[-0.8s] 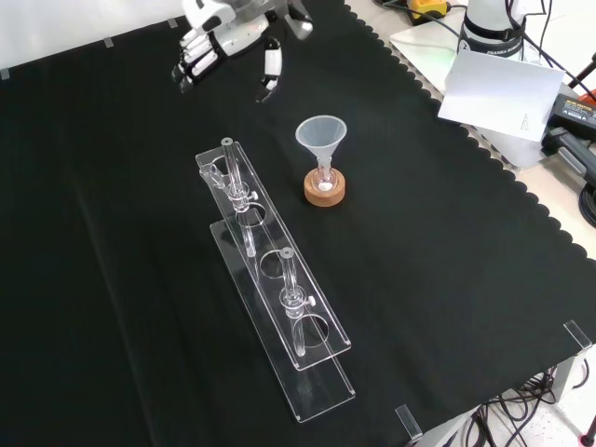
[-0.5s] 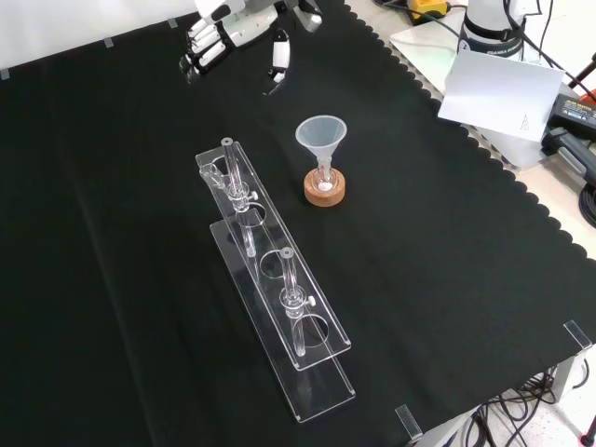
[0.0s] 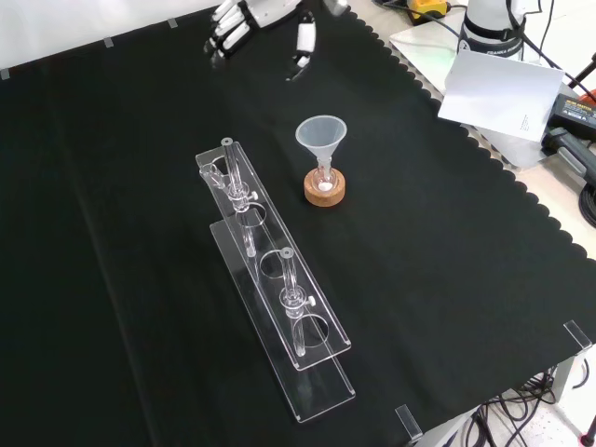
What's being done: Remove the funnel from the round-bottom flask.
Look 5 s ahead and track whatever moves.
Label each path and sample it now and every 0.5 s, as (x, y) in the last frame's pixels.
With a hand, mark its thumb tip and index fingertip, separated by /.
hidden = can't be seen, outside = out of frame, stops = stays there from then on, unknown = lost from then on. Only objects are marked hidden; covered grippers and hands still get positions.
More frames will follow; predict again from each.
translucent plastic funnel: (322, 140) (322, 140) (322, 140) (322, 140) (322, 140) (322, 140) (322, 140) (322, 140) (323, 139) (327, 137) (329, 128)
white and black robot hand: (287, 80)/(216, 67) (341, 77)/(267, 69) (358, 93)/(277, 89) (375, 109)/(288, 110) (367, 125)/(283, 127) (364, 133)/(285, 141) (365, 138)/(286, 147) (363, 140)/(285, 150) (358, 143)/(284, 153) (357, 151)/(289, 161) (353, 146)/(296, 149)

